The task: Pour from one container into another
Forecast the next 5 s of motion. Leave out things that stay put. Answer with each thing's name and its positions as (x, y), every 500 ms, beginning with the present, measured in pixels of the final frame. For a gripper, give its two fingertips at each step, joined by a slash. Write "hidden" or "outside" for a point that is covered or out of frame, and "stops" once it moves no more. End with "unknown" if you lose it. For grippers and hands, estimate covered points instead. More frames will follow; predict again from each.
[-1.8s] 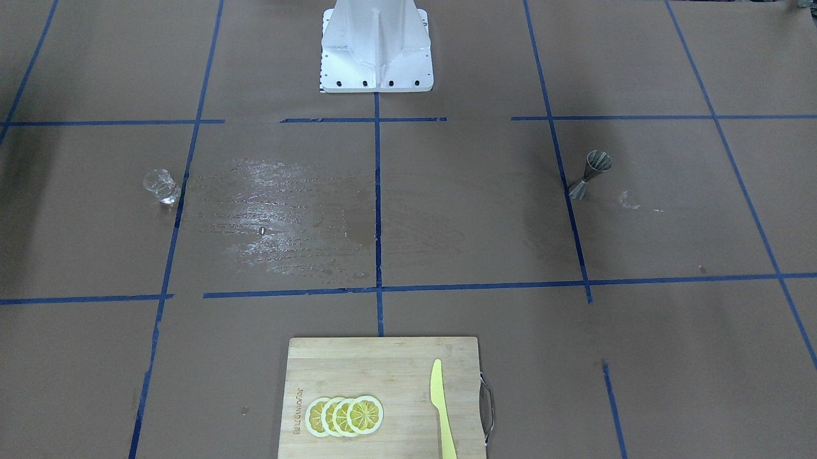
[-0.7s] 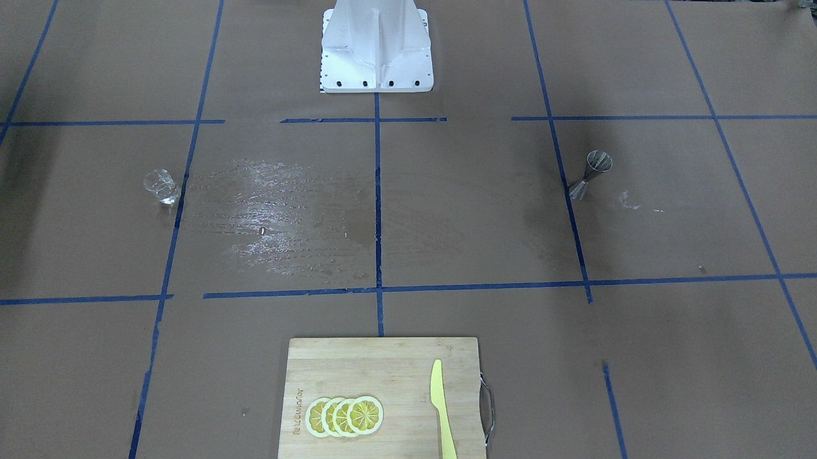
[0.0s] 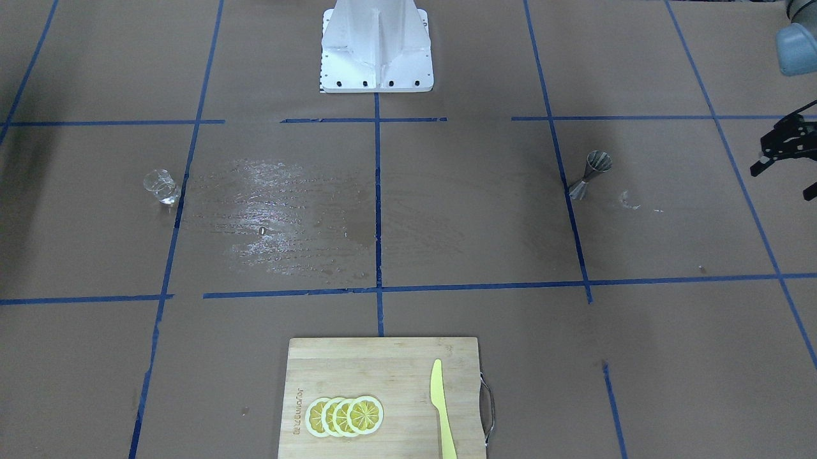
robot's left gripper: (803, 197)/(754, 175) (716, 192)/(670, 168) (683, 179)/(637, 158) (650, 172)/(605, 157) (632, 159)/(589, 149) (631, 161)/(587, 155) (620, 177)/(577, 173) (616, 187)/(574, 184) (611, 187)/(575, 186) (601, 188)/(577, 187) (597, 189)/(579, 187)

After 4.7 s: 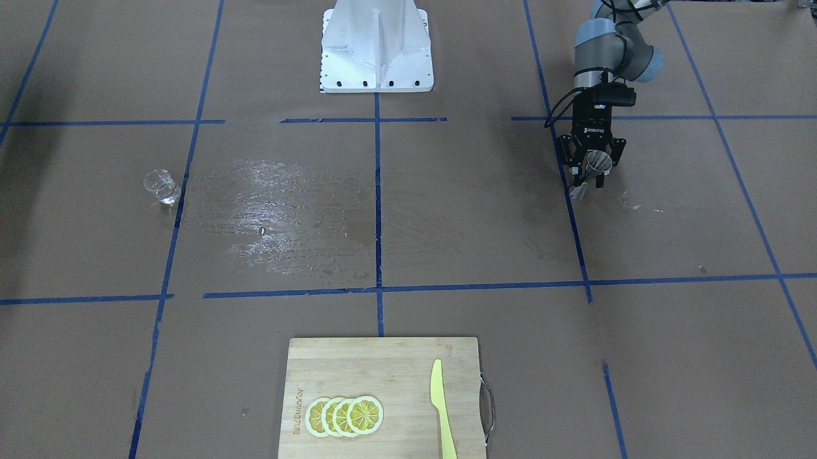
steel jigger: (590, 175) (590, 175) (590, 175) (590, 175) (585, 171) (563, 168) (539, 166) (523, 164) stops
robot's left gripper: (599, 188)/(578, 187) (597, 189)/(579, 187) (594, 188)/(579, 187) (593, 187)/(578, 186) (586, 184)/(577, 183) (564, 180)/(554, 179) (541, 178)/(531, 177) (522, 176)/(512, 175) stops
robot's right gripper: outside outside outside outside outside outside (13, 174)/outside (100, 157)/(53, 187) (170, 157)/(120, 176) (194, 134)/(144, 144) (185, 138)/(140, 147)

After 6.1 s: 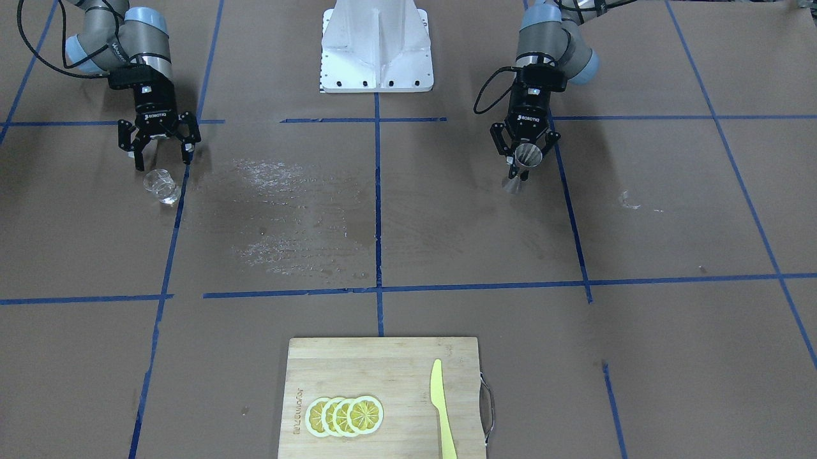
steel jigger: (522, 167) (523, 167) (523, 168) (523, 168) (521, 167) (519, 166) (501, 168) (463, 173) (426, 178) (406, 182) (386, 186)
clear glass measuring cup: (162, 186) (162, 186) (162, 186) (162, 186) (184, 180) (206, 174) (238, 168) (281, 163) (325, 157) (330, 152) (334, 147)
robot's left gripper: (523, 180)/(513, 179) (523, 181)/(512, 179) (523, 181)/(513, 179) (524, 181)/(514, 180) (525, 181)/(514, 179) (524, 181)/(514, 179) (505, 177)/(495, 175) (471, 173)/(460, 171) (433, 194)/(422, 191) (394, 205)/(384, 201) (382, 205)/(372, 201)
robot's right gripper: (186, 165)/(142, 172) (193, 188)/(149, 192) (188, 195)/(146, 198) (187, 198)/(150, 201) (182, 201)/(156, 202) (201, 191)/(173, 193) (257, 189)/(229, 194) (319, 187)/(290, 192) (343, 177)/(312, 183) (343, 160)/(310, 166) (345, 163)/(313, 167)

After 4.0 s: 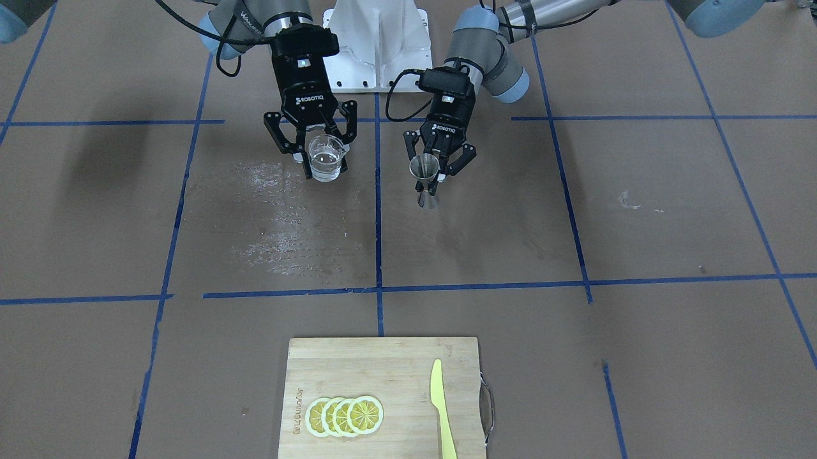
steel jigger: (425, 179) (405, 182) (385, 186) (372, 187) (367, 185) stops
clear glass measuring cup: (325, 157) (330, 152) (334, 147) (337, 145) (340, 148) (343, 149) (345, 149) (344, 151) (344, 153) stops
robot's left gripper: (432, 194)/(421, 191) (393, 205)/(383, 201) (382, 205)/(372, 201) (373, 202)/(363, 198) (366, 200)/(355, 196) stops
robot's right gripper: (342, 176)/(312, 182) (343, 160)/(310, 166) (345, 163)/(313, 167) (345, 166)/(315, 168) stops

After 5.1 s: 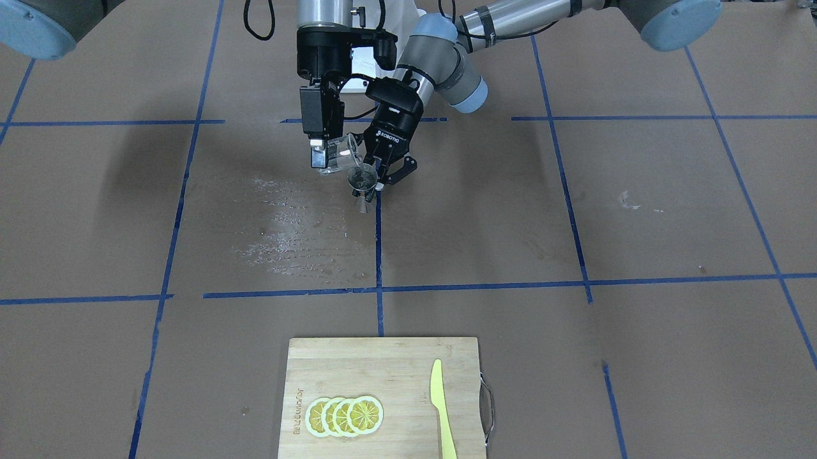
steel jigger: (363, 185) (363, 185) (364, 185) (368, 184) (412, 180) (476, 176) (535, 172) (575, 172) (615, 172) (648, 172) (645, 171)
clear glass measuring cup: (337, 154) (336, 155) (338, 155) (344, 152) (324, 156) (291, 161) (264, 166) stops
robot's left gripper: (366, 201)/(356, 197) (366, 201)/(356, 197) (366, 201)/(356, 196) (369, 200)/(359, 195) (408, 199)/(398, 195) (478, 194)/(468, 190) (564, 184)/(553, 180) (647, 178)/(636, 176) (660, 186)/(649, 184) (647, 183)/(637, 181) (643, 182)/(633, 180)
robot's right gripper: (329, 172)/(319, 172) (326, 172)/(318, 173) (327, 174)/(317, 175) (345, 171)/(321, 172) (319, 174)/(287, 178) (285, 181)/(253, 185) (278, 183)/(246, 187) stops

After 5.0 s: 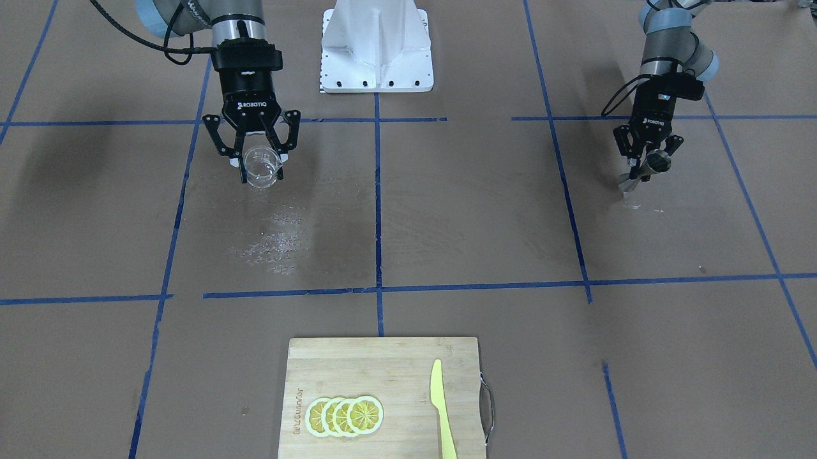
steel jigger: (645, 171) (641, 169) (636, 168) (633, 166) (631, 163) stops
clear glass measuring cup: (262, 167) (262, 167) (263, 166) (263, 166) (263, 166) (263, 166) (263, 165) (263, 161) (263, 161) (230, 166) (184, 173)
robot's left gripper: (643, 182)/(634, 180) (637, 181)/(628, 179) (633, 179)/(624, 177) (632, 178)/(622, 176) (640, 177)/(613, 172) (641, 177)/(610, 170) (629, 169)/(591, 157) (641, 160)/(603, 146) (652, 149)/(614, 135) (700, 133)/(661, 119) (769, 149)/(723, 135)
robot's right gripper: (277, 184)/(245, 188) (278, 184)/(246, 188) (279, 184)/(247, 187) (279, 183)/(247, 187) (280, 183)/(248, 187) (280, 183)/(248, 187) (280, 182)/(248, 186) (280, 180)/(248, 184) (281, 178)/(249, 182) (270, 181)/(237, 185) (208, 186)/(176, 190)

